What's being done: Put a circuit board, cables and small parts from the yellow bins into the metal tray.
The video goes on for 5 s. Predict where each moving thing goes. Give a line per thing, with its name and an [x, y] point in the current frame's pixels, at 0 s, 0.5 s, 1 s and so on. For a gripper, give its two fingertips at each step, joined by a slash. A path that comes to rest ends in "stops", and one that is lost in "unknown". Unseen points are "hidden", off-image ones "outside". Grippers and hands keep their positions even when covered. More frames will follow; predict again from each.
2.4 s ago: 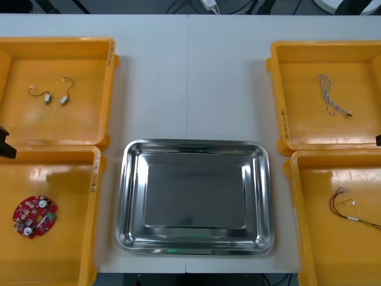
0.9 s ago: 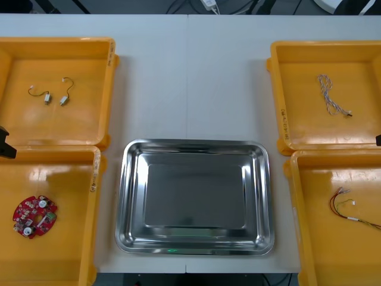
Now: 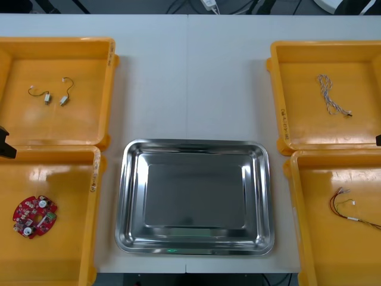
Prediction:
robot's left gripper: [15, 156]/outside [15, 156]/outside [15, 156]/outside [16, 158]/outside [18, 160]/outside [23, 156]/outside [31, 165]/[7, 174] [34, 175]/[12, 188] [45, 188]/[25, 202] [49, 195]/[30, 210] [54, 202]/[35, 217]
robot's right gripper: [376, 142]/outside [376, 142]/outside [376, 142]/outside [376, 142]/outside [375, 144]/outside [373, 158]/outside [364, 182]/[380, 169] [358, 202]/[366, 183] [337, 219]/[342, 200] [351, 222]/[354, 202] [344, 226]/[348, 207]

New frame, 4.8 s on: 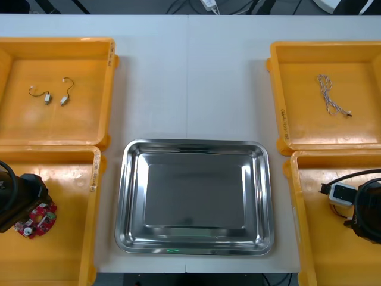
red round circuit board: [35, 217] [35, 217] [35, 217] [35, 217] [35, 217] [35, 213] [21, 212] [8, 211] [8, 189] [16, 153] [55, 149]
red, yellow and black cable: [359, 213] [359, 213] [359, 213] [360, 211] [364, 205] [379, 187] [379, 166] [380, 145] [380, 133] [380, 126] [380, 127]
robot's left gripper: [51, 200]/[32, 216] [56, 204]/[37, 218] [61, 204]/[42, 219] [61, 207]/[43, 221] [59, 211]/[49, 219] [55, 213]/[52, 216] [54, 215]/[51, 217] [36, 217]/[33, 220] [20, 192]/[17, 194] [36, 161]/[32, 163] [70, 163]/[67, 164]
robot's right gripper: [345, 223]/[349, 203] [345, 226]/[349, 207] [348, 218]/[348, 217] [347, 216]/[347, 216] [357, 211]/[357, 211] outside outside outside outside outside outside

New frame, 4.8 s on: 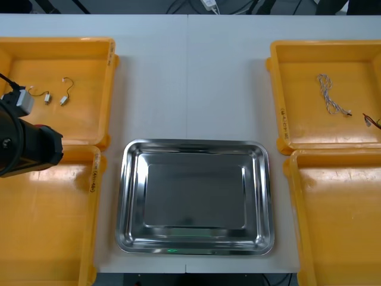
red round circuit board: [37, 145] [83, 155] [120, 170] hidden hidden hidden hidden hidden hidden hidden [161, 212]
red, yellow and black cable: [380, 127] [380, 128] [380, 128] [380, 128] [380, 128] [380, 129] [380, 129] [379, 130] [378, 132] [360, 143] [317, 164]
robot's left gripper: [56, 160]/[52, 161] [96, 168]/[93, 168] [130, 182]/[127, 183] [156, 199]/[152, 200] [156, 204]/[152, 205] [170, 215]/[167, 216] [174, 223]/[171, 224] [185, 216]/[166, 222] [189, 213]/[169, 219] [186, 202]/[166, 210] [168, 178]/[148, 186]
robot's right gripper: outside outside outside outside outside outside outside outside outside [359, 140]/[359, 140] [311, 159]/[311, 158]

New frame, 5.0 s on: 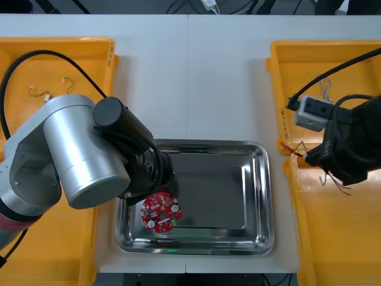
red, yellow and black cable: [314, 166] [267, 184] [241, 204] [234, 211] [229, 217] [231, 221] [232, 222] [233, 222] stops
robot's left gripper: [167, 176]/[147, 184] [143, 156]/[122, 158] [114, 132]/[93, 135] [86, 119]/[65, 120] [64, 111]/[44, 109] [46, 109]/[27, 106] [35, 100]/[16, 97] [43, 96]/[24, 94] [52, 97]/[34, 95] [56, 101]/[38, 98] [50, 100]/[46, 99]
robot's right gripper: [306, 160]/[306, 160] [262, 183]/[262, 182] [235, 198]/[235, 198] [230, 212]/[230, 211] [223, 216]/[223, 215] [223, 222]/[223, 222] [225, 227]/[225, 227] [225, 231]/[225, 212] [238, 230]/[239, 208] [246, 198]/[250, 176] [278, 148]/[287, 128]

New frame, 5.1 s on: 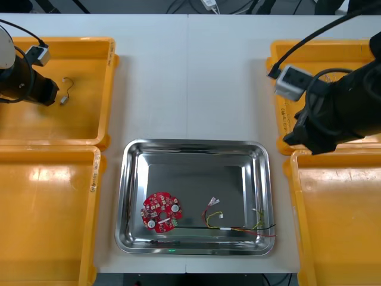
robot's left gripper: [50, 100]/[46, 99] [51, 100]/[47, 99] [45, 100]/[41, 99] [45, 93]/[41, 91] [56, 82]/[52, 81] [92, 90]/[87, 89] [121, 112]/[116, 112] [142, 141]/[137, 141] [155, 157]/[150, 158] [159, 162]/[154, 163] [158, 163]/[154, 163]
robot's right gripper: [284, 140]/[294, 121] [321, 99]/[336, 87] [340, 94]/[357, 87] [355, 85]/[374, 79] [351, 87]/[370, 82] [339, 87]/[356, 82] [327, 95]/[344, 91] [324, 100]/[341, 96] [321, 103]/[336, 100] [326, 100]/[326, 100] [326, 98]/[326, 98]

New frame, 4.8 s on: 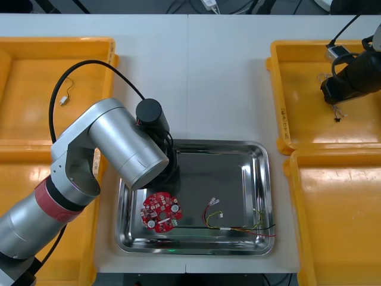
white twisted cable: [331, 97] [334, 94] [337, 92] [338, 91] [324, 80] [305, 65] [287, 51] [262, 85] [248, 125] [243, 152] [230, 164]
robot's left gripper: [158, 163]/[154, 163] [163, 163]/[149, 164] [167, 164]/[148, 165] [169, 164]/[150, 165] [169, 165]/[149, 167] [159, 156]/[139, 158] [130, 128]/[110, 132] [96, 112]/[74, 111] [66, 111]/[46, 106] [56, 99]/[37, 94] [52, 99]/[36, 91]
robot's right gripper: [326, 100]/[326, 100] [329, 93]/[330, 93] [337, 88]/[337, 88] [339, 86]/[339, 86] [348, 83]/[348, 82] [357, 41]/[357, 41] [301, 38]/[302, 38] [269, 70]/[269, 69] [255, 127]/[255, 126] [254, 153]/[254, 152] [242, 166]/[242, 166]

